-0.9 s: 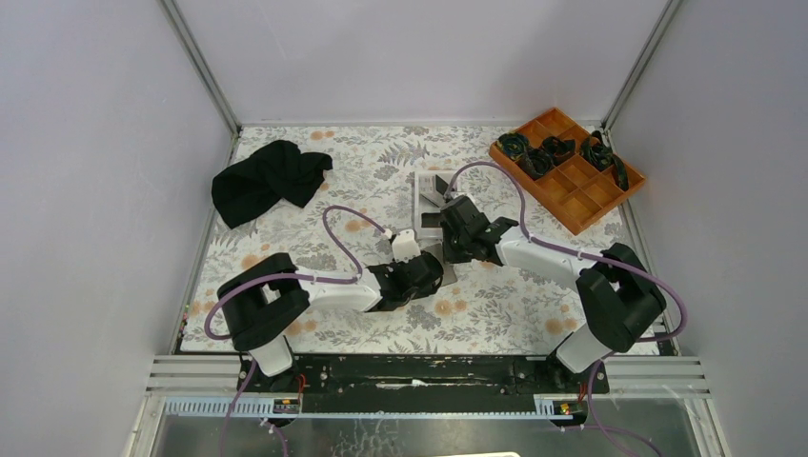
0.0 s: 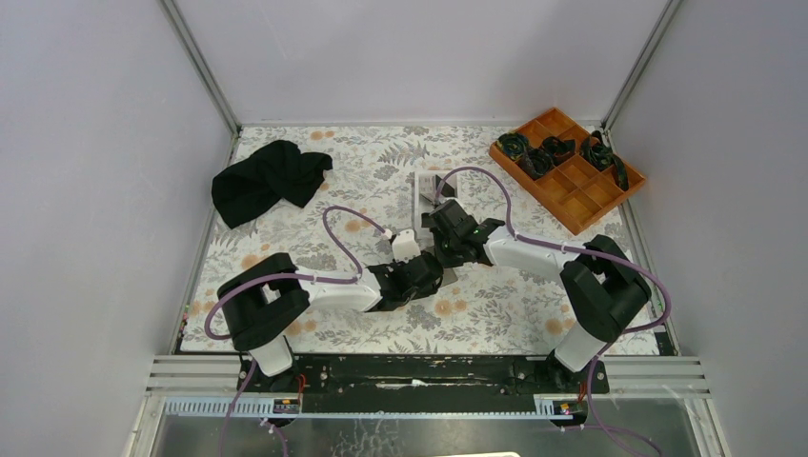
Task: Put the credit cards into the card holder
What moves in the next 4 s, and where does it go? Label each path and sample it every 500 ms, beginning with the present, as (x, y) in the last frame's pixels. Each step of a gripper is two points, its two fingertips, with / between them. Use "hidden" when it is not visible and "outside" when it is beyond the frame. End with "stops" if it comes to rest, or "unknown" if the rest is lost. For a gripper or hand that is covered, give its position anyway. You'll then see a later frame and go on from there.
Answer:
robot's left gripper: (423, 283)/(433, 280) (423, 283)/(433, 280) (423, 282)/(433, 280) (421, 282)/(431, 280) (421, 282)/(431, 280) (417, 282)/(430, 279) (407, 266)/(425, 261) (374, 252)/(408, 242) (316, 248)/(351, 235)
robot's right gripper: (438, 263)/(438, 263) (438, 261)/(438, 261) (437, 261)/(437, 261) (437, 261)/(437, 261) (433, 261)/(433, 261) (427, 261)/(433, 261) (431, 257)/(442, 255) (443, 226)/(474, 223) (476, 232)/(514, 231)

